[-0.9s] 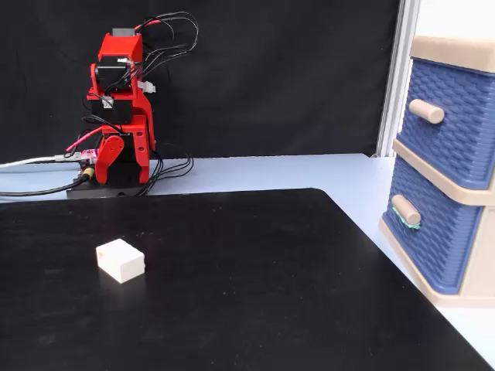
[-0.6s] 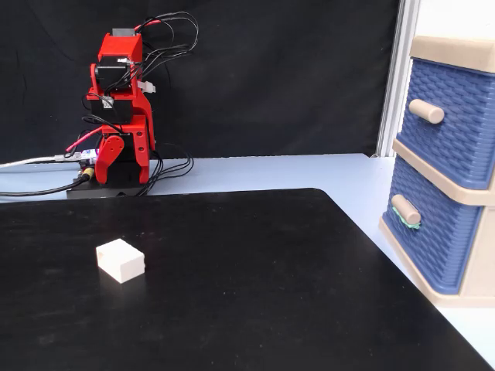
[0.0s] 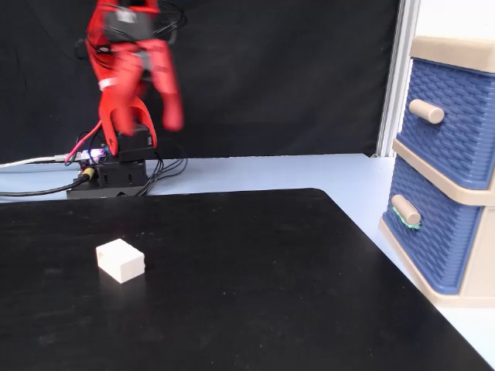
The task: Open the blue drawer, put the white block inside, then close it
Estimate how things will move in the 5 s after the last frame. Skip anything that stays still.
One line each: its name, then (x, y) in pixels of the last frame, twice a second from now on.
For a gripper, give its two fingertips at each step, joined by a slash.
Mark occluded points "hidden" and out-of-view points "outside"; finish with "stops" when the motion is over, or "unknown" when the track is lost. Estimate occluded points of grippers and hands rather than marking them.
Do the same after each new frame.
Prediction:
blue drawer with green-banded handle: (473, 221) (473, 221) (473, 221) (473, 221) (473, 221) (470, 221) (407, 217) (391, 216) stops
red gripper: (128, 134)/(175, 129) (287, 191)/(312, 153) (351, 234)/(367, 193) (378, 235)/(395, 193) (399, 231)/(413, 197) (402, 227)/(415, 204) (327, 220)/(340, 201) (245, 205)/(276, 183) (163, 206)/(204, 196) (102, 247)/(152, 239) (95, 266)/(145, 255)

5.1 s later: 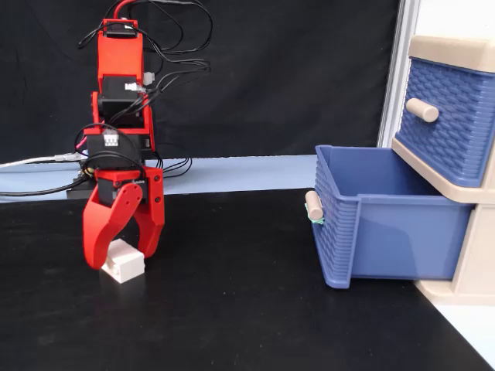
white block: (121, 260) (198, 213) (275, 166) (352, 119) hidden hidden hidden hidden hidden hidden hidden
blue drawer with green-banded handle: (391, 216) (391, 216) (391, 216) (391, 216) (391, 216) (402, 217) (428, 218) (455, 219) (471, 220) stops
red gripper: (96, 268)/(146, 257) (177, 224)/(222, 208) (258, 181)/(298, 159) (340, 137)/(374, 111) (315, 166)/(364, 141) (250, 179)/(301, 173) (252, 192)/(302, 185) (137, 149)/(197, 149) (78, 142)/(135, 145) (97, 182)/(139, 180) (99, 182)/(141, 180)

